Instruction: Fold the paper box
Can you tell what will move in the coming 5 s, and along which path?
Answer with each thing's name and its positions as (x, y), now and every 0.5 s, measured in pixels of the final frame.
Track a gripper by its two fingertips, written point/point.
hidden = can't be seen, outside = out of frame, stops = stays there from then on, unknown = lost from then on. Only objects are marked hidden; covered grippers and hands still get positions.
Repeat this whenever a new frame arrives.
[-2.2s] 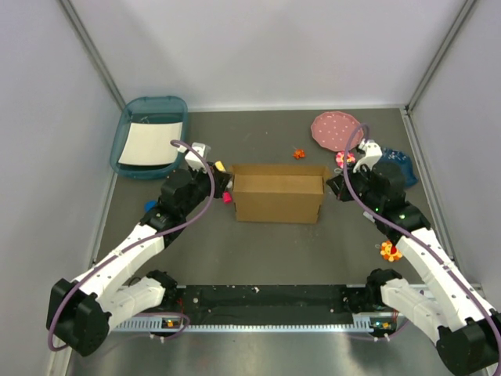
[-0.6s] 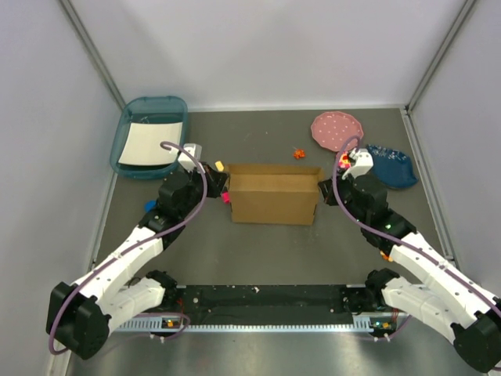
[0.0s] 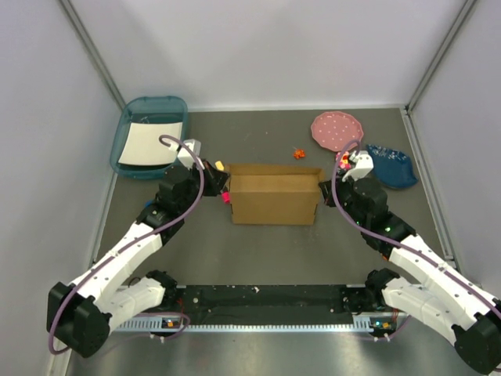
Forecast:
robot's left gripper: (229, 174)/(229, 174) (230, 174)/(230, 174) (229, 177)/(229, 177) (231, 180)/(231, 180) (230, 183)/(230, 183) stops
robot's right gripper: (319, 184)/(319, 184) (320, 184)/(320, 184) (319, 184)/(319, 184) (320, 186)/(320, 186) (314, 192)/(324, 191) (318, 187)/(331, 186) (321, 183)/(330, 182) (321, 184)/(326, 183) (323, 186)/(323, 186) stops

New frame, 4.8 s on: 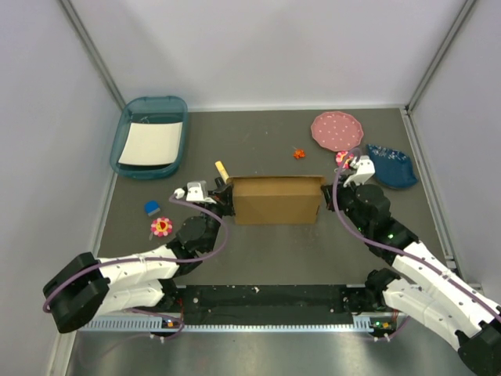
robot's left gripper: (232, 186)/(232, 186) (235, 186)/(235, 186) (236, 186)/(236, 186) (237, 187)/(237, 187) (237, 187)/(237, 187) (232, 192)/(239, 193) (223, 200)/(232, 201) (224, 189)/(234, 191) (226, 190)/(232, 191) (233, 189)/(233, 189) (235, 190)/(235, 190)

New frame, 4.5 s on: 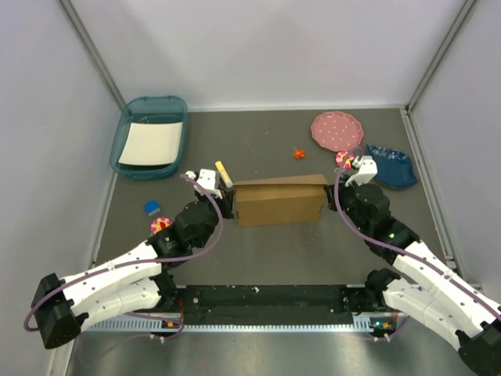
robot's left gripper: (233, 189)/(233, 189) (235, 190)/(235, 190) (237, 191)/(237, 191) (239, 193)/(239, 193) (241, 193)/(241, 193) (244, 192)/(244, 192) (244, 192)/(244, 192) (241, 198)/(246, 199) (226, 206)/(235, 208) (210, 183)/(225, 179) (228, 187)/(236, 188)
robot's right gripper: (326, 186)/(326, 186) (326, 187)/(326, 187) (327, 187)/(327, 187) (328, 187)/(328, 187) (330, 189)/(332, 189) (333, 186)/(346, 185) (327, 181)/(327, 181) (322, 184)/(322, 184) stops

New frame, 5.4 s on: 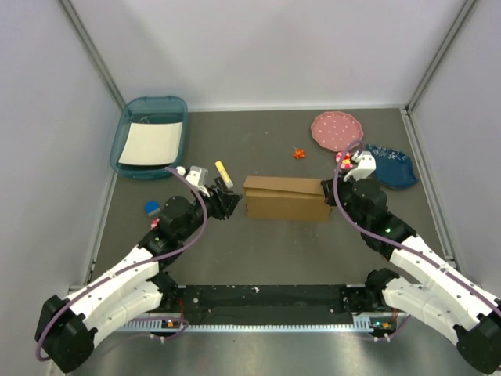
robot's left gripper: (233, 192)/(241, 194) (235, 190)/(243, 192) (239, 186)/(243, 187) (244, 184)/(244, 184) (245, 183)/(245, 183) (245, 184)/(245, 184) (246, 182)/(246, 182) (235, 188)/(244, 189) (226, 194)/(238, 197) (230, 177)/(230, 177) (240, 170)/(240, 170)

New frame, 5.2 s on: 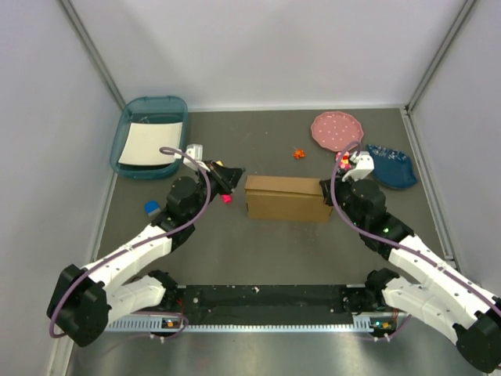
brown cardboard box: (289, 198) (289, 199) (290, 199) (290, 199) (290, 200) (292, 200) (294, 200) (293, 200) (291, 199) (292, 200) (290, 215)
robot's left gripper: (243, 168)/(244, 168) (251, 180)/(251, 180) (247, 180)/(247, 180) (252, 184)/(252, 184) (250, 175)/(251, 175) (273, 187)/(274, 187) (273, 186)/(273, 186) (270, 186)/(271, 186) (248, 171)/(259, 171) (248, 178)/(252, 178) (225, 199)/(235, 200)
robot's right gripper: (321, 181)/(321, 181) (322, 182)/(322, 182) (322, 182)/(322, 182) (322, 182)/(322, 182) (322, 182)/(322, 182) (324, 183)/(324, 183) (331, 179)/(331, 179) (331, 187)/(331, 187) (330, 179)/(342, 181) (330, 191)/(338, 192) (331, 205)/(344, 206)

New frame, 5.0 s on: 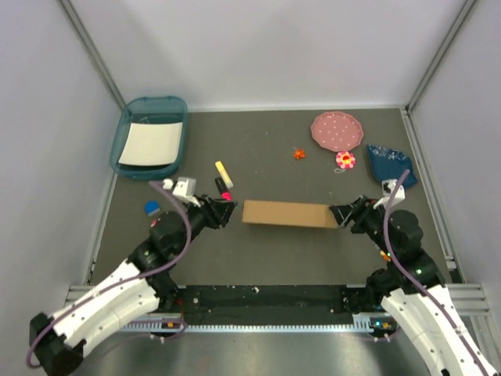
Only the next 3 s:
brown cardboard box: (290, 215) (287, 244) (287, 250) (286, 247) (284, 228) (282, 209) (281, 197)
robot's left gripper: (226, 199)/(235, 200) (216, 203)/(228, 202) (231, 235)/(242, 235) (241, 240)/(249, 240) (239, 203)/(246, 202) (237, 187)/(247, 185) (221, 167)/(235, 162)
robot's right gripper: (331, 205)/(344, 206) (332, 204)/(347, 207) (319, 230)/(335, 235) (317, 234)/(326, 237) (311, 203)/(320, 207) (310, 183)/(322, 188) (327, 165)/(346, 170)

